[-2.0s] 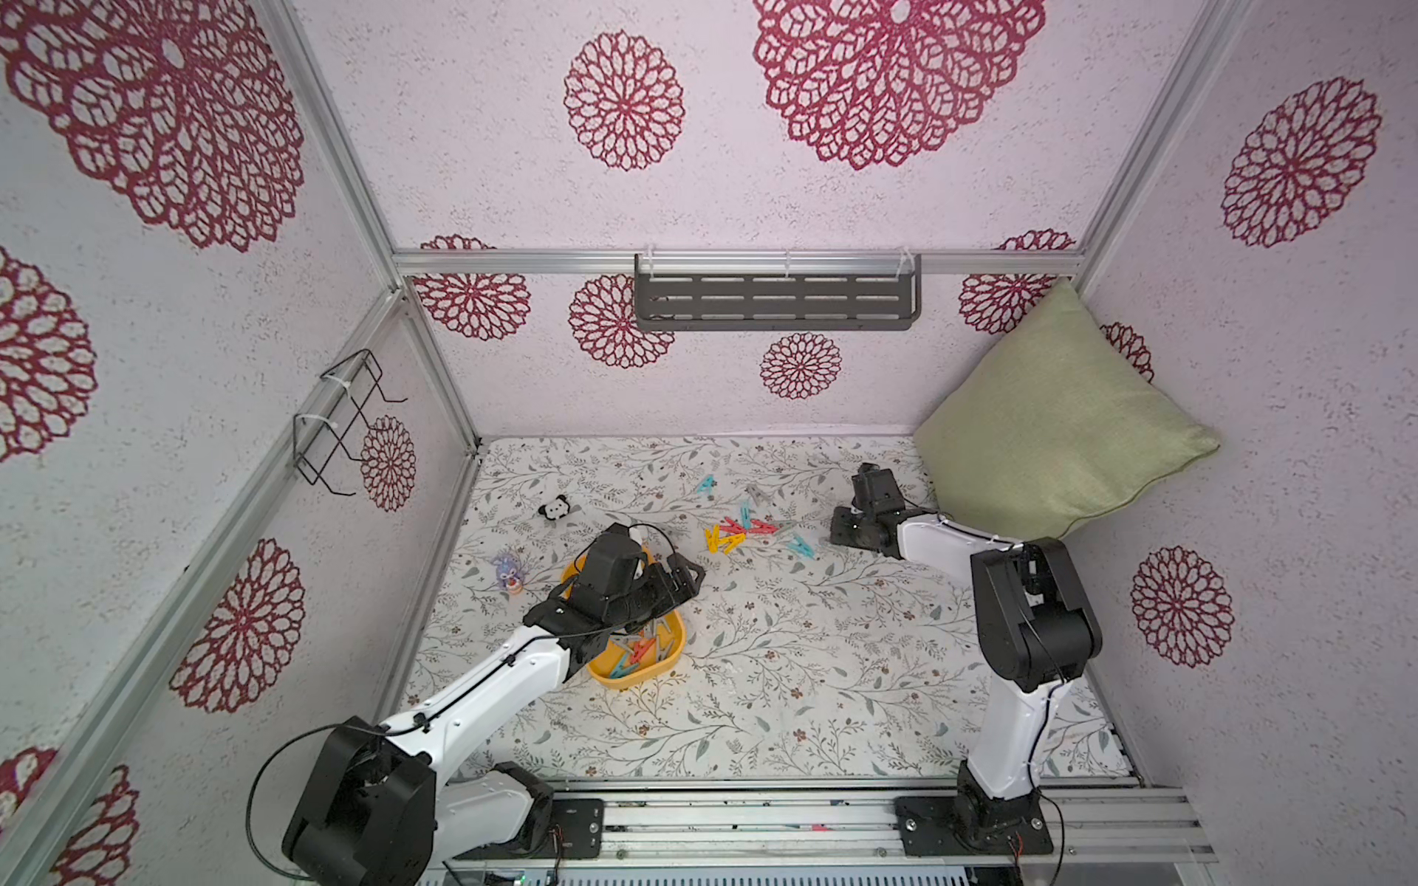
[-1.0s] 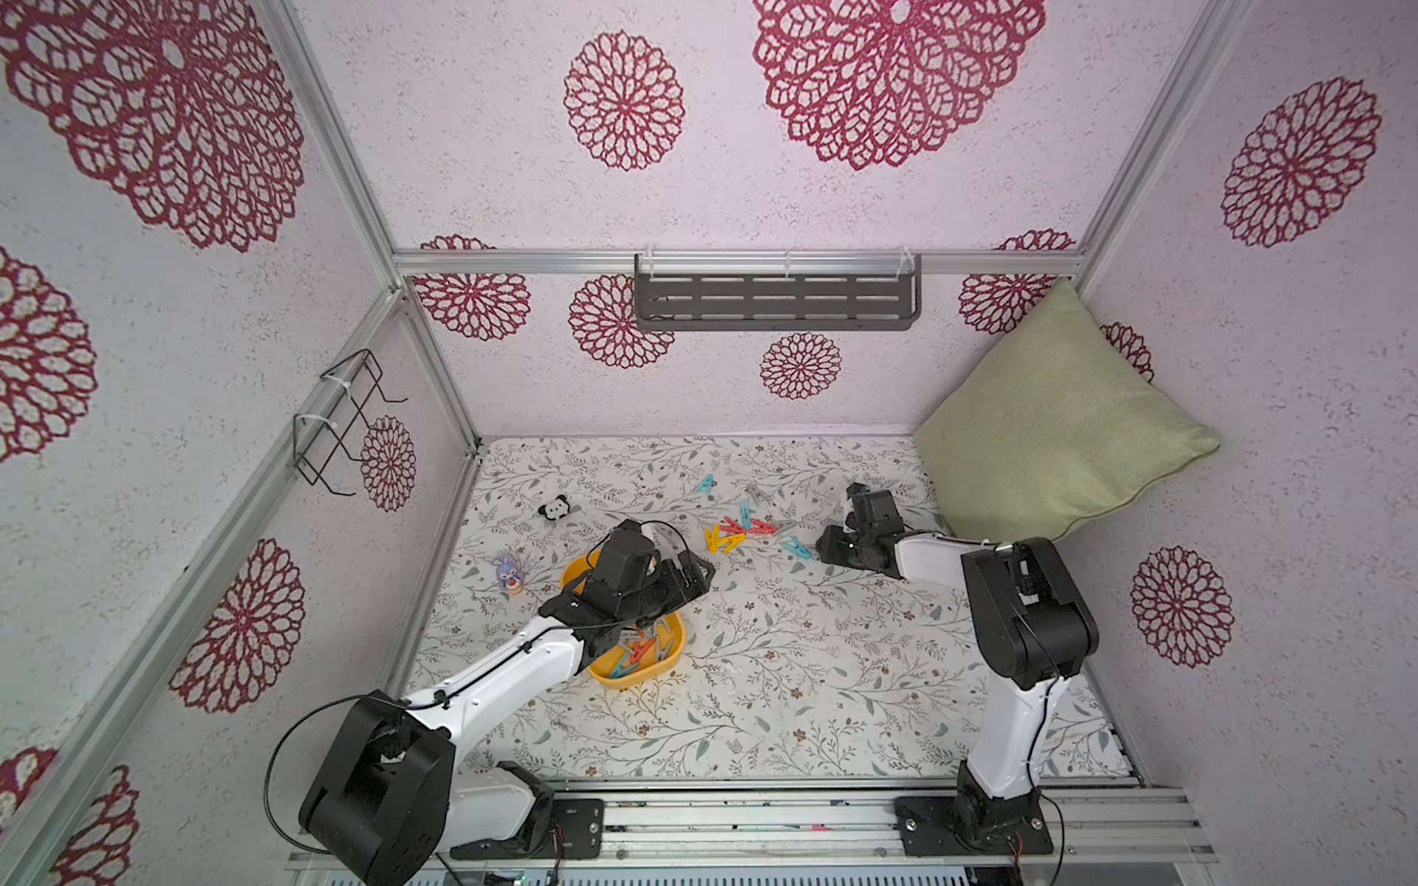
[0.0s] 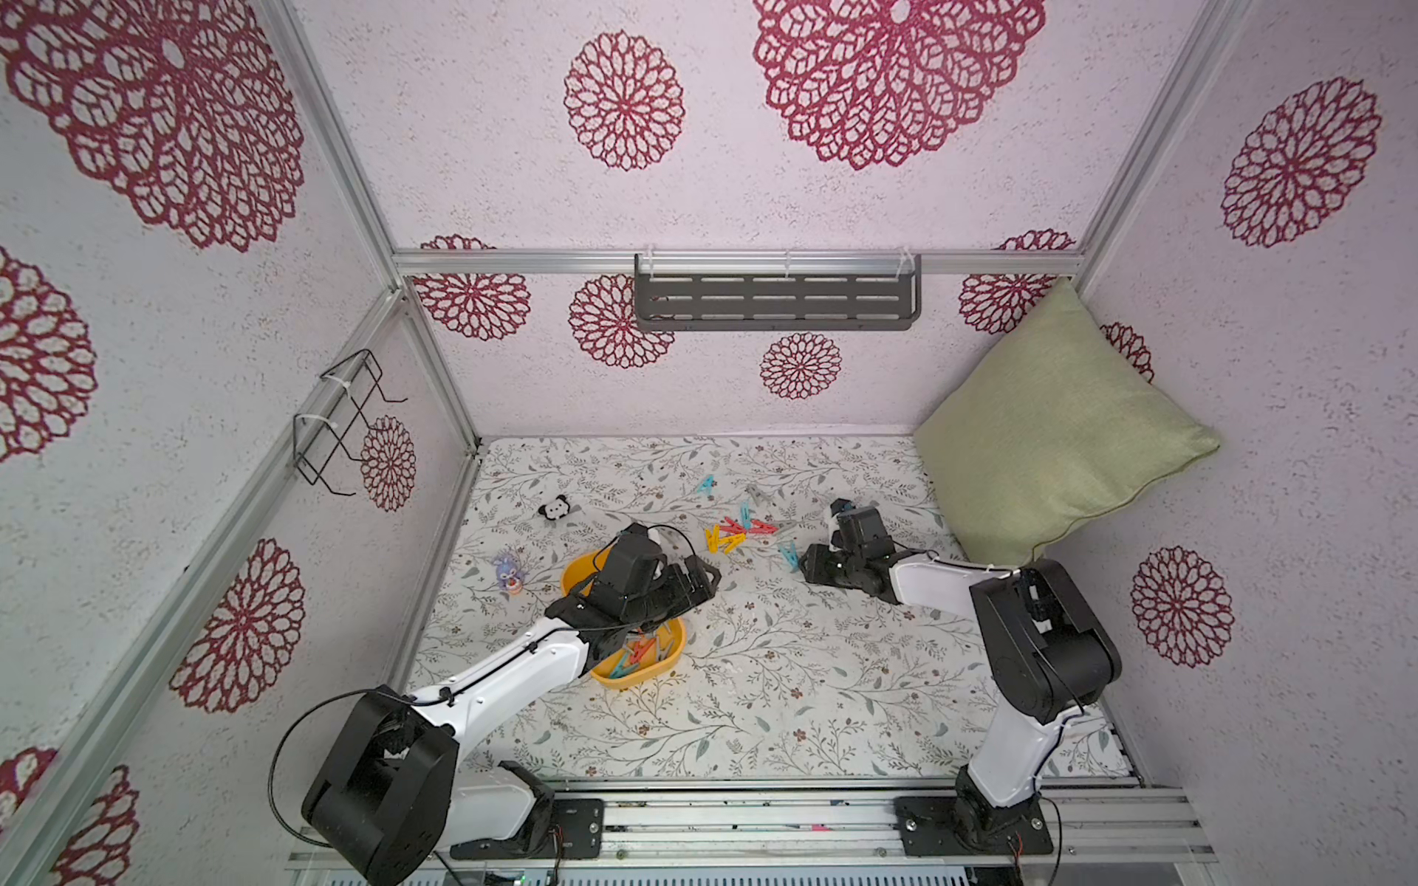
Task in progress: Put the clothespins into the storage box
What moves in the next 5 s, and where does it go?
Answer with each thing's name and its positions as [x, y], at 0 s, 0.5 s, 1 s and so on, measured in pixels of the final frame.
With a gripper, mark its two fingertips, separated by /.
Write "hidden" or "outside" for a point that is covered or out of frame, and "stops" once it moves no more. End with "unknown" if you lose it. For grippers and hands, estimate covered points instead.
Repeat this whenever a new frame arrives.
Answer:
teal clothespin: [791, 556] [791, 556] [789, 552] hidden [789, 552] hidden hidden [789, 553] [789, 560] [768, 571] [716, 586]
robot's left gripper: [677, 599]/[719, 574] [676, 599]/[718, 575] [668, 596]/[711, 572] [604, 593]/[644, 563] [542, 627]/[575, 585] [569, 624]/[601, 585] [636, 596]/[676, 567] [657, 594]/[698, 567] [655, 594]/[697, 568] [608, 588]/[648, 557] [549, 615]/[583, 575]
robot's right gripper: [800, 564]/[819, 567] [797, 566]/[812, 567] [799, 567]/[801, 567] [743, 550]/[745, 550] [628, 584]/[633, 582] [646, 576]/[665, 567] [780, 518]/[799, 518] [789, 539]/[806, 540] [792, 537]/[794, 538] [745, 540]/[747, 540] [630, 559]/[635, 557]

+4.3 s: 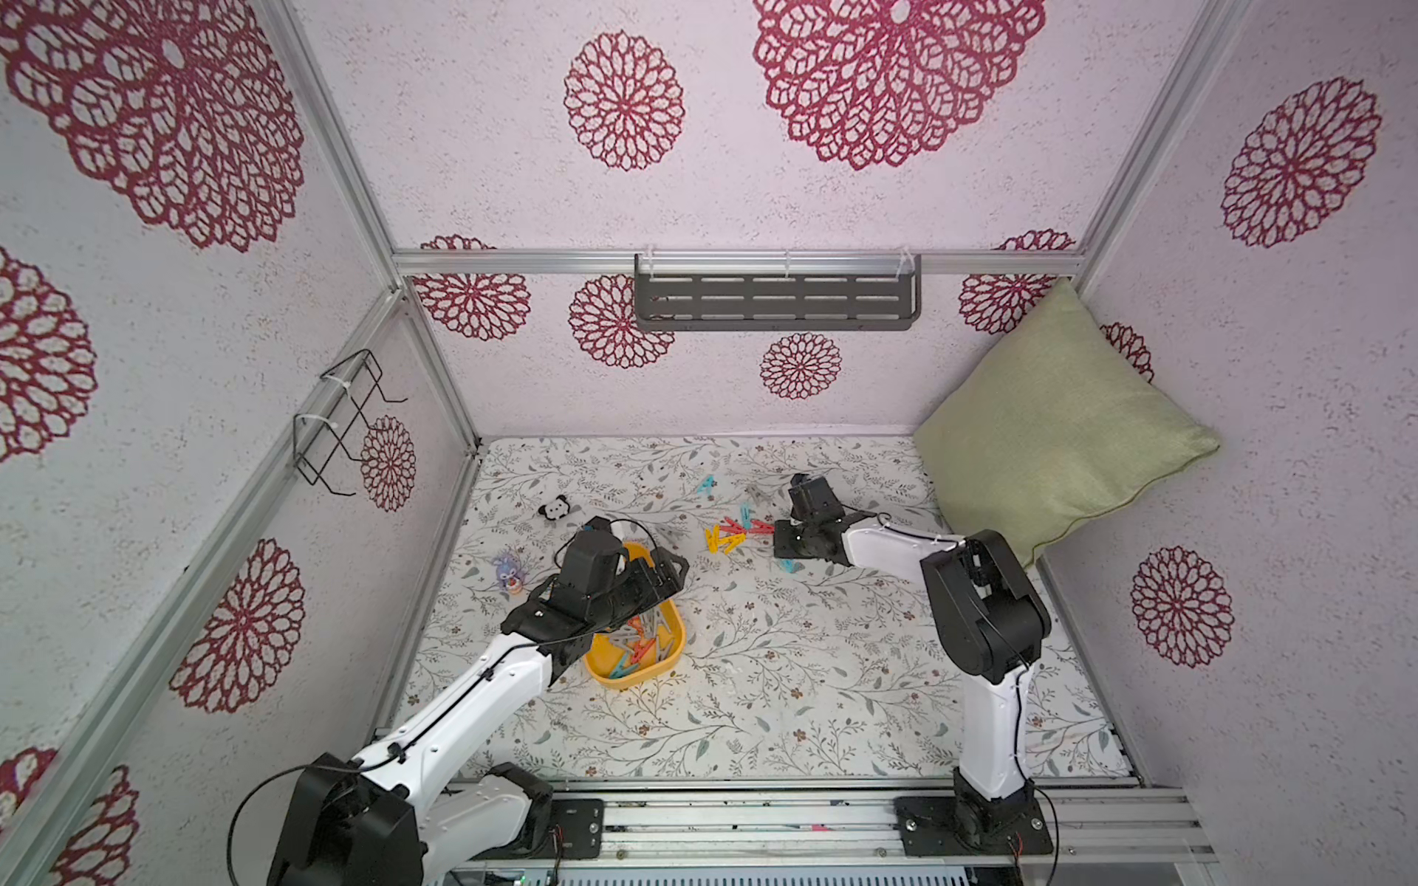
teal clothespin: [789, 565] [737, 580] [684, 595] [642, 607] stops
teal clothespin: [744, 516] hidden hidden hidden hidden [744, 521] [744, 521] hidden hidden [660, 622] [660, 622]
robot's left gripper: [642, 589]/[684, 563] [562, 602]/[599, 565] [553, 615]/[586, 575] [601, 610]/[637, 576] [633, 594]/[671, 563] [634, 593]/[673, 563] [635, 591]/[673, 561] [618, 587]/[658, 557] [554, 606]/[591, 568] [557, 620]/[591, 580] [599, 612]/[636, 578]
robot's right gripper: [780, 542]/[782, 542] [669, 544]/[671, 543] [631, 563]/[646, 557] [710, 508]/[729, 505] [733, 507]/[755, 504] [735, 502]/[745, 500] [739, 503]/[745, 502] [730, 511]/[735, 510] [651, 550]/[657, 548] [632, 575]/[651, 566] [693, 509]/[709, 506]

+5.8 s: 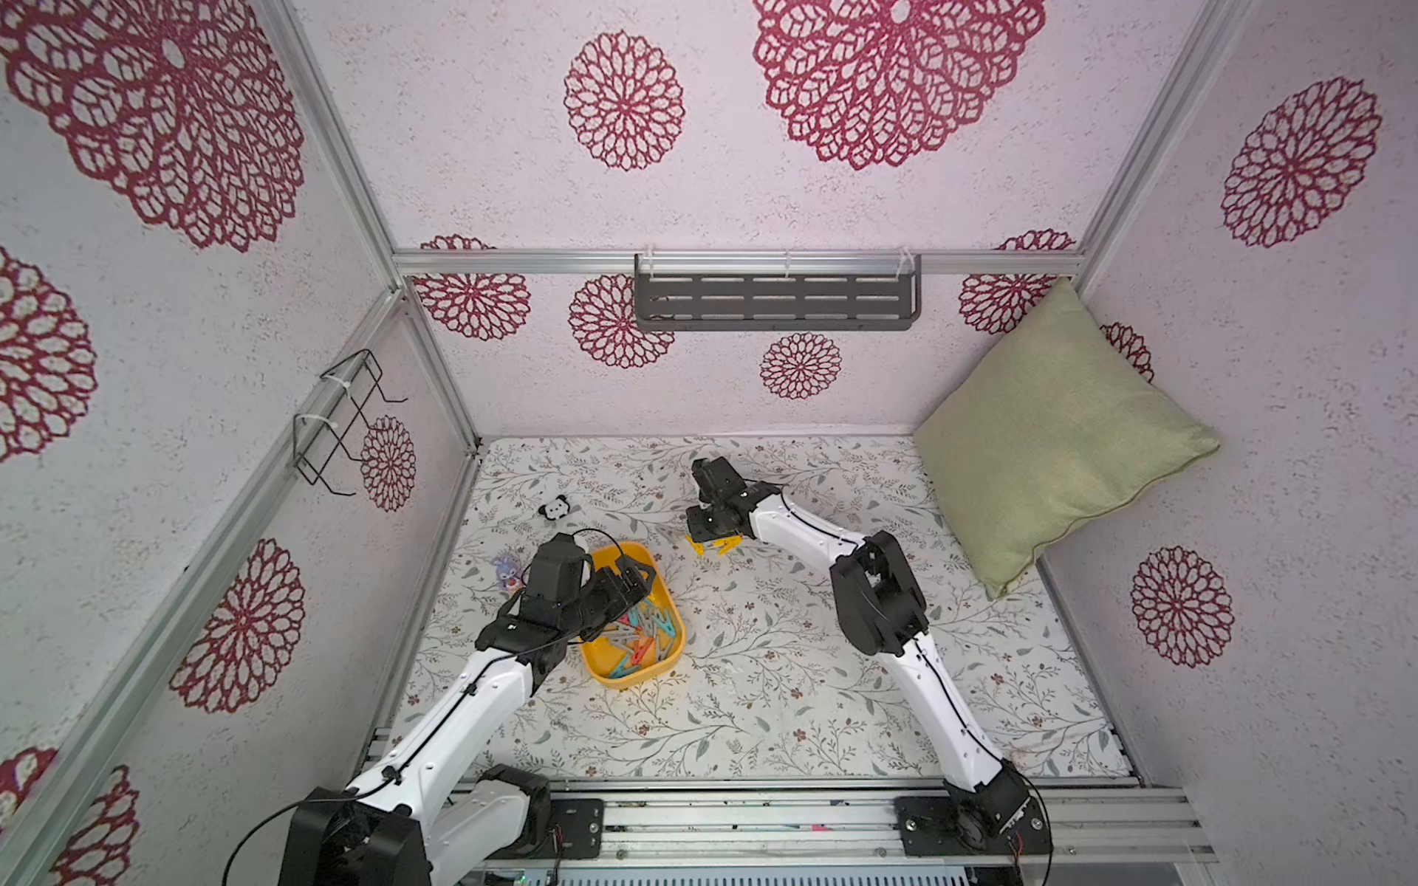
yellow clothespin: [698, 547] [689, 549] [680, 551] hidden [640, 633] stops
robot's left gripper: [616, 604]/[654, 571] [615, 604]/[652, 571] [584, 605]/[622, 570] [539, 616]/[574, 575] [552, 623]/[583, 581] [595, 615]/[627, 579] [598, 612]/[630, 575] [597, 613]/[629, 575] [583, 607]/[619, 571] [546, 607]/[583, 567] [544, 613]/[578, 572]
robot's right gripper: [695, 527]/[706, 524] [699, 528]/[701, 528] [672, 525]/[673, 525] [624, 568]/[628, 567] [624, 572]/[642, 563] [669, 520]/[683, 515] [663, 541]/[677, 535] [667, 539]/[672, 537] [674, 540]/[676, 540] [629, 557]/[631, 556] [628, 599]/[645, 587]

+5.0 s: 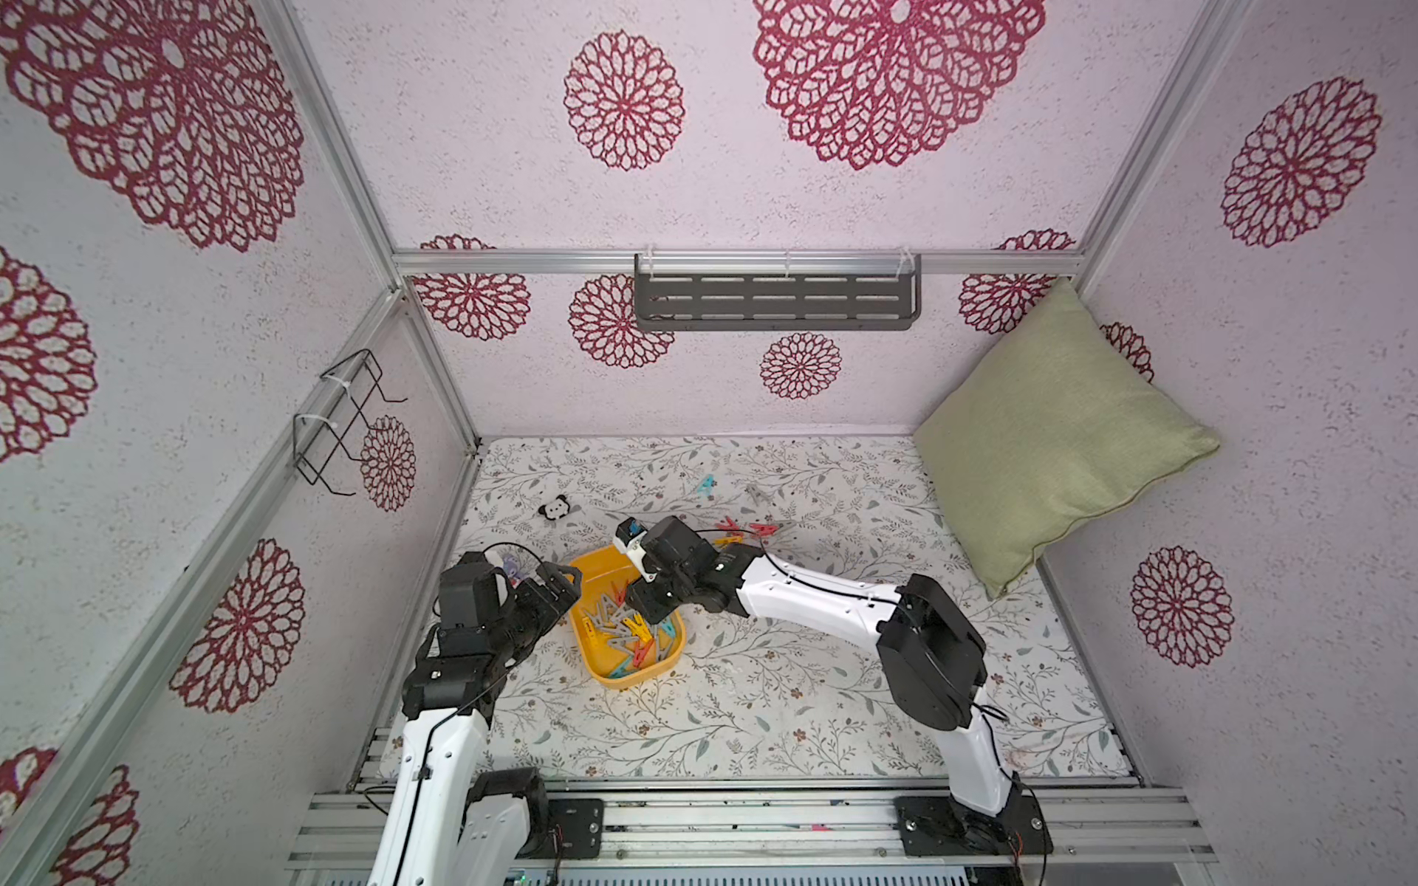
gray clothespin: [756, 494] hidden hidden hidden hidden hidden hidden hidden hidden [647, 598] [647, 598]
robot's left gripper: [544, 613]/[578, 572] [600, 607]/[638, 573] [632, 586]/[672, 556] [636, 587]/[676, 557] [638, 589]/[678, 560] [639, 589]/[679, 559] [614, 580]/[655, 551] [554, 605]/[592, 566] [552, 614]/[587, 575] [587, 612]/[624, 576] [592, 588]/[629, 553]
robot's right gripper: [628, 599]/[645, 587] [712, 505]/[730, 500] [744, 506]/[760, 503] [743, 498]/[758, 496] [747, 500]/[761, 498] [751, 493]/[753, 493] [734, 511]/[736, 510] [656, 551]/[658, 550] [622, 565]/[640, 553] [687, 498]/[708, 492] [701, 499]/[721, 495]

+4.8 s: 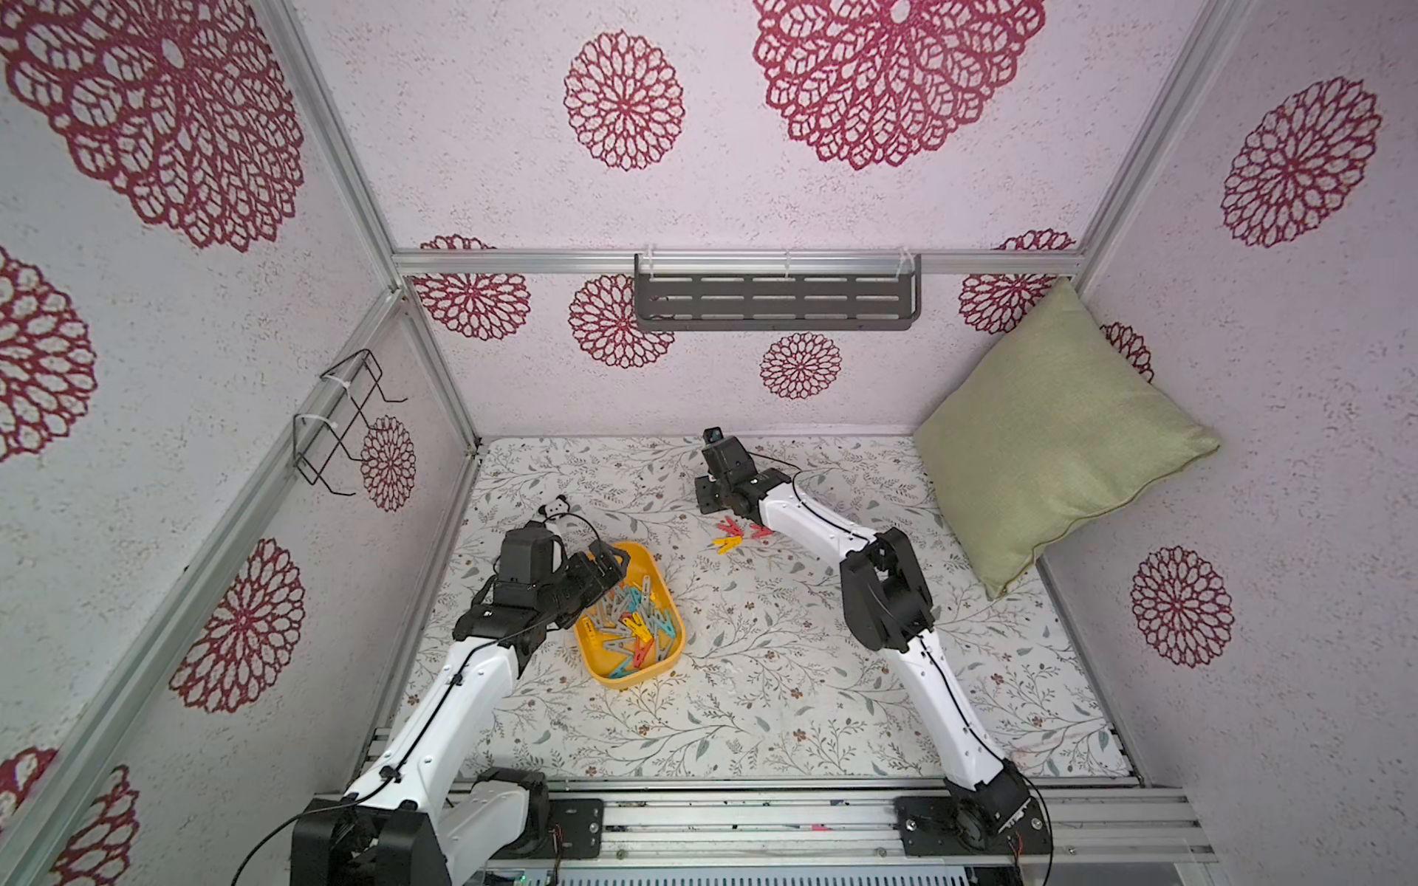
robot's left gripper: [590, 591]/[627, 556] [596, 587]/[632, 553] [598, 583]/[634, 549] [599, 587]/[634, 553] [601, 589]/[636, 555] [590, 586]/[627, 553] [550, 602]/[589, 565] [554, 634]/[590, 593] [603, 578]/[645, 545] [637, 528]/[679, 501] [637, 514]/[673, 484]
robot's right gripper: [700, 491]/[721, 486] [705, 495]/[726, 491] [702, 491]/[721, 488] [707, 486]/[721, 484] [714, 484]/[716, 484] [712, 485]/[713, 485] [635, 526]/[637, 524] [645, 601]/[656, 594] [721, 523]/[737, 519] [731, 543]/[750, 541] [715, 510]/[731, 506]

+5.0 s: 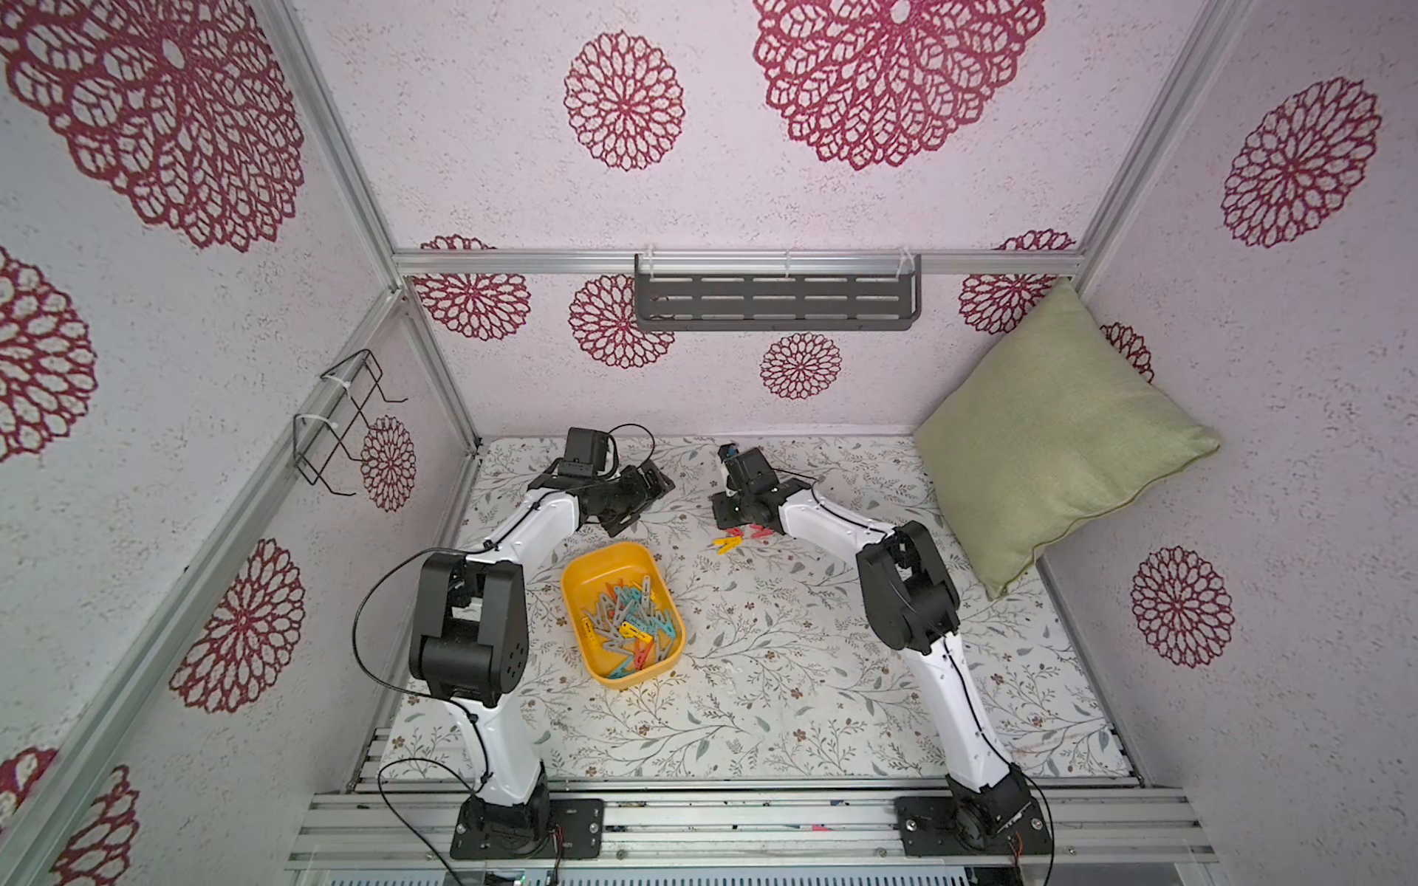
yellow clothespin: [729, 543] [729, 543] [732, 550] [736, 560] hidden hidden hidden hidden hidden [602, 602] [600, 600]
robot's left gripper: [637, 514]/[673, 484] [640, 514]/[674, 483] [641, 528]/[675, 496] [642, 530]/[676, 499] [641, 537]/[676, 506] [642, 538]/[676, 507] [642, 539]/[676, 508] [631, 545]/[668, 514] [562, 569]/[595, 531] [564, 573]/[597, 534] [604, 550]/[640, 517]
robot's right gripper: [715, 510]/[731, 506] [720, 518]/[733, 514] [721, 527]/[739, 522] [728, 539]/[750, 534] [726, 568]/[750, 562] [731, 570]/[753, 565] [740, 566]/[748, 564] [737, 565]/[740, 564] [648, 568]/[650, 567] [634, 584]/[655, 572] [704, 550]/[738, 541]

